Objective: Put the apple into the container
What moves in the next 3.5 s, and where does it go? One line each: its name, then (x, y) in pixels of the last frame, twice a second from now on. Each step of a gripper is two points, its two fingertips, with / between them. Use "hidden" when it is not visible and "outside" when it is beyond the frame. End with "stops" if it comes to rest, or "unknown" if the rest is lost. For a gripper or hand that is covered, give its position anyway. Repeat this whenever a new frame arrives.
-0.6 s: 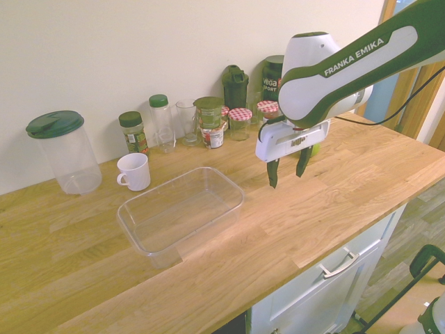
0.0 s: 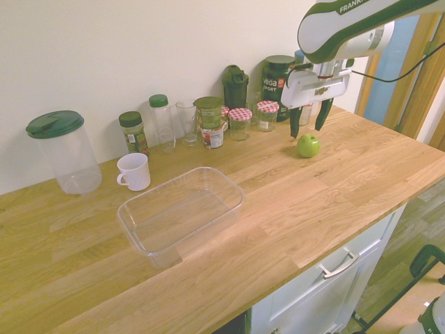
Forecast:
green apple: (308, 146) (308, 146) (308, 146) (284, 147) (243, 147) (198, 193) (190, 207) (188, 207)
robot gripper: (295, 138)/(318, 130) (297, 146)/(319, 137) (299, 154)/(320, 144) (276, 157)/(295, 145) (236, 160)/(256, 144) (190, 210)/(214, 191) (181, 221)/(204, 205) (180, 221)/(202, 205)

